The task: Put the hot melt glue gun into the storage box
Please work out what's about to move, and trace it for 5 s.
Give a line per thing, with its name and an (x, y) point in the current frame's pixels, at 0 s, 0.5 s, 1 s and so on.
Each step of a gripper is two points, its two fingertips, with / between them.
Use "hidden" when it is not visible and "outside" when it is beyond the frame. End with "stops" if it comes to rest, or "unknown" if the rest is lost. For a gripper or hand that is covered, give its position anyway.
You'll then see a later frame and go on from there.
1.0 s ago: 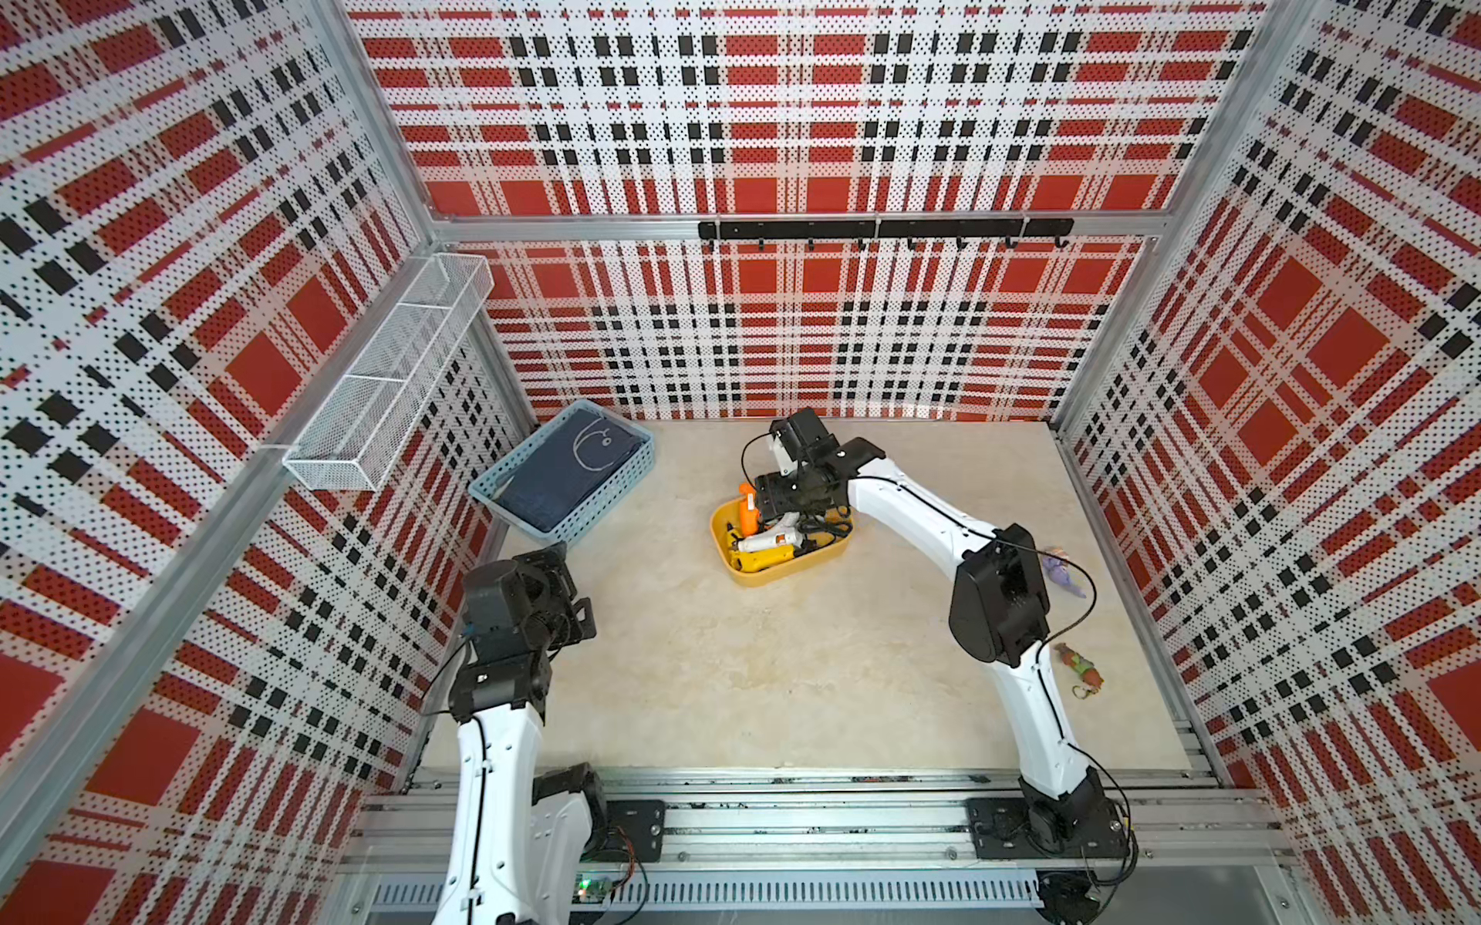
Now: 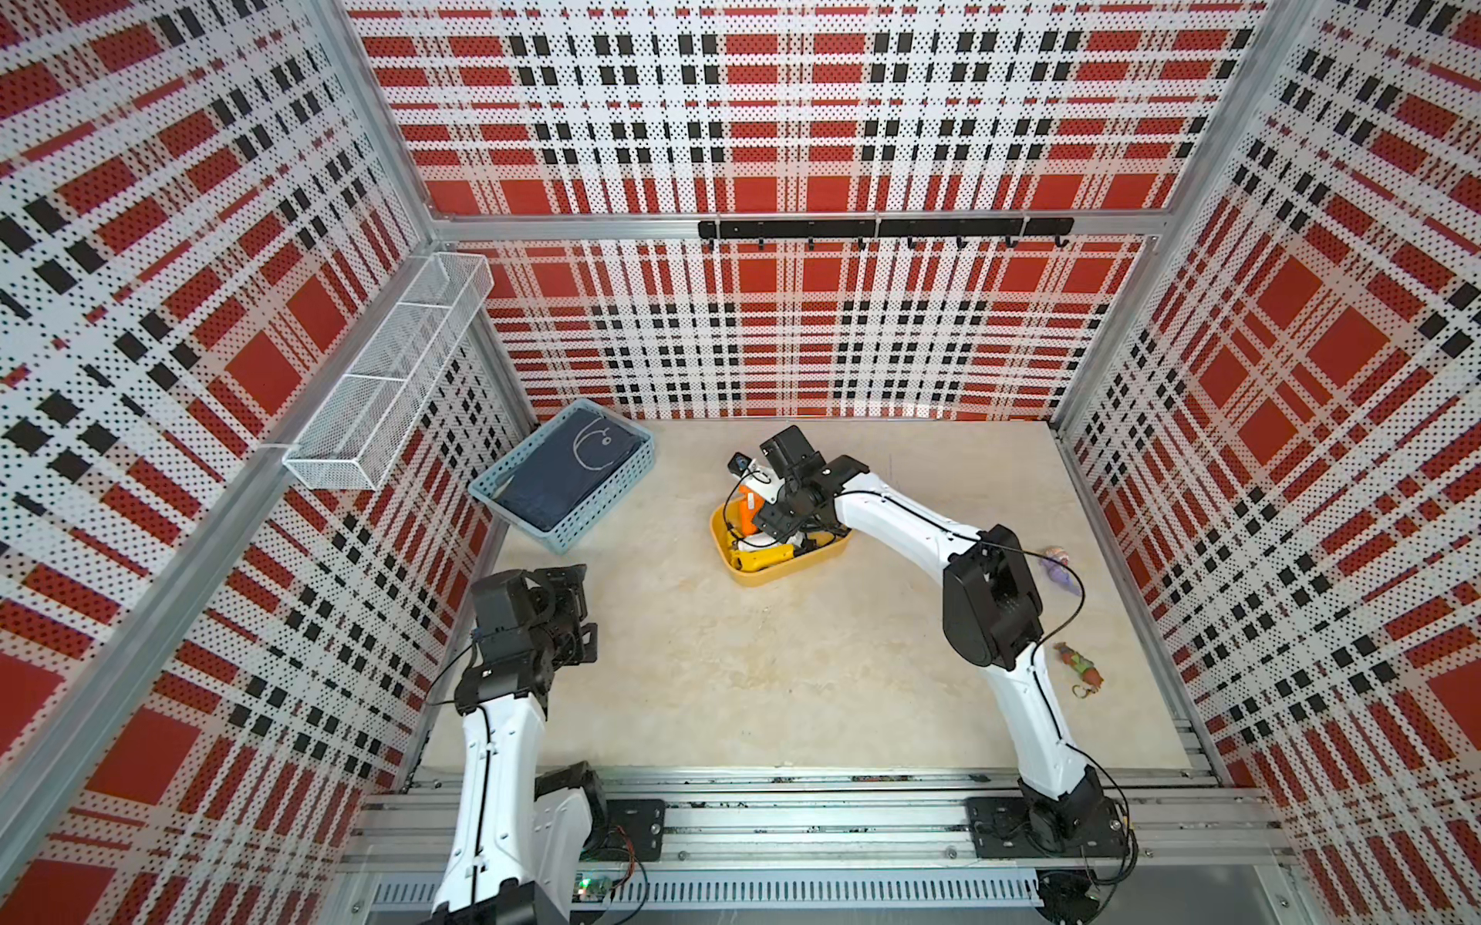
robot's right gripper: (762, 525)/(785, 488) (753, 514)/(770, 481) (770, 490)/(772, 487) (781, 469)/(784, 464) (741, 459)/(767, 447) (723, 497)/(757, 495) (737, 472)/(775, 470) (747, 483)/(769, 481) (751, 471)/(767, 467) (740, 439)/(757, 435) (742, 506)/(758, 503)

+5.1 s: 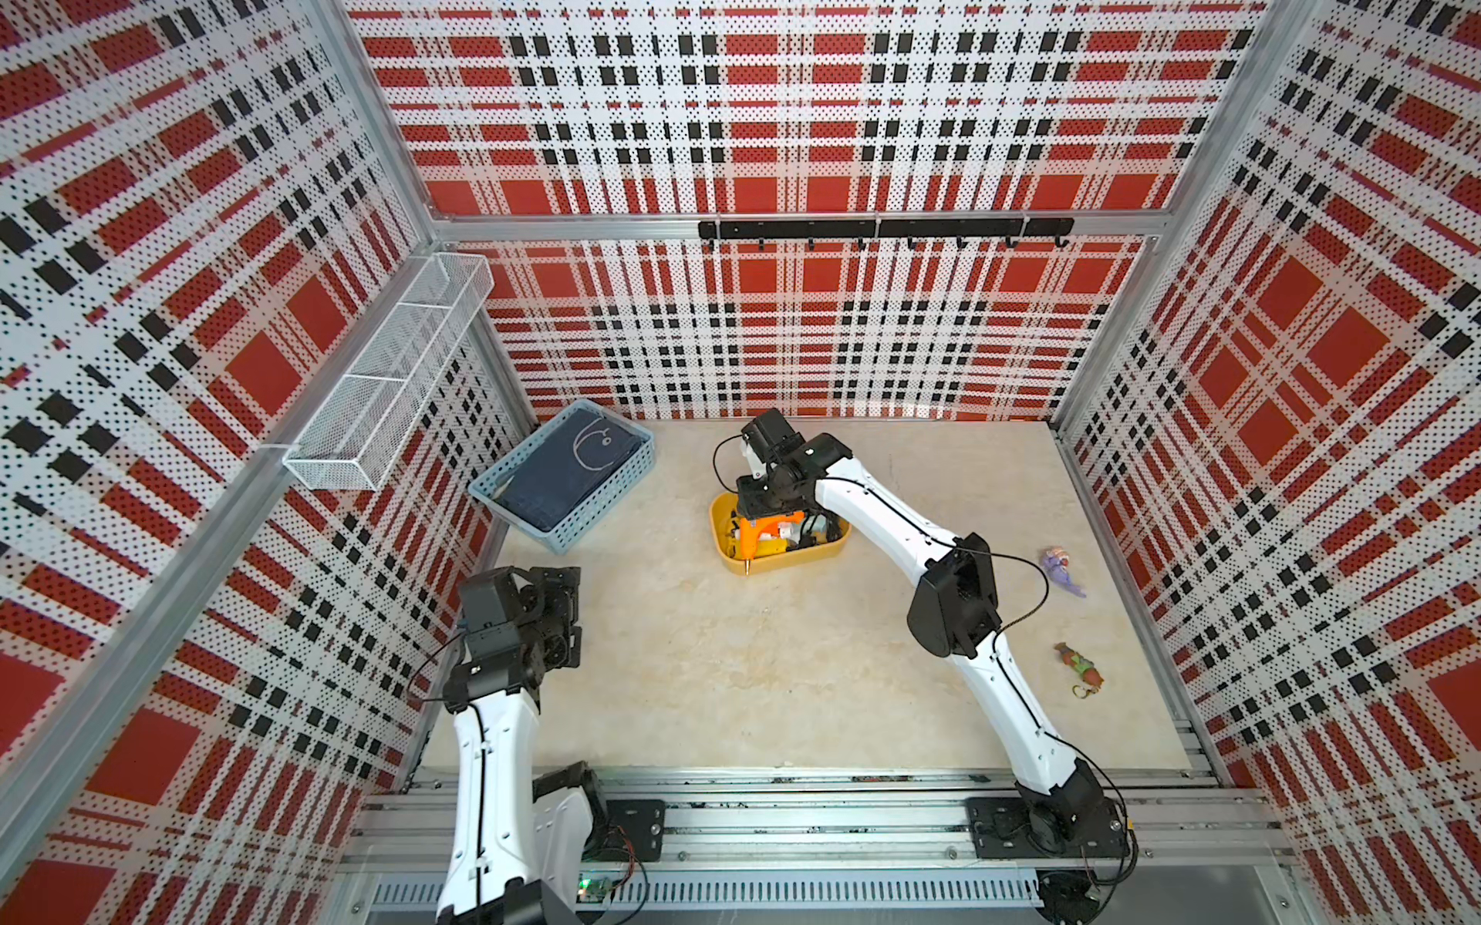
robot's left gripper: (578, 628)/(577, 570) (577, 627)/(577, 570) (577, 628)/(577, 570) (576, 628)/(577, 576) (576, 628)/(576, 574) (574, 625)/(574, 570) (574, 624)/(574, 570) (552, 592)/(568, 538) (545, 606)/(603, 579) (526, 572)/(581, 542) (561, 554)/(619, 536)
robot's right gripper: (740, 510)/(756, 507) (725, 507)/(758, 504) (726, 473)/(761, 464) (782, 525)/(784, 525) (768, 522)/(770, 522) (764, 515)/(765, 515) (777, 496)/(787, 495) (792, 484)/(826, 475) (977, 560)/(1035, 568) (982, 532)/(1040, 542) (978, 539)/(1036, 547)

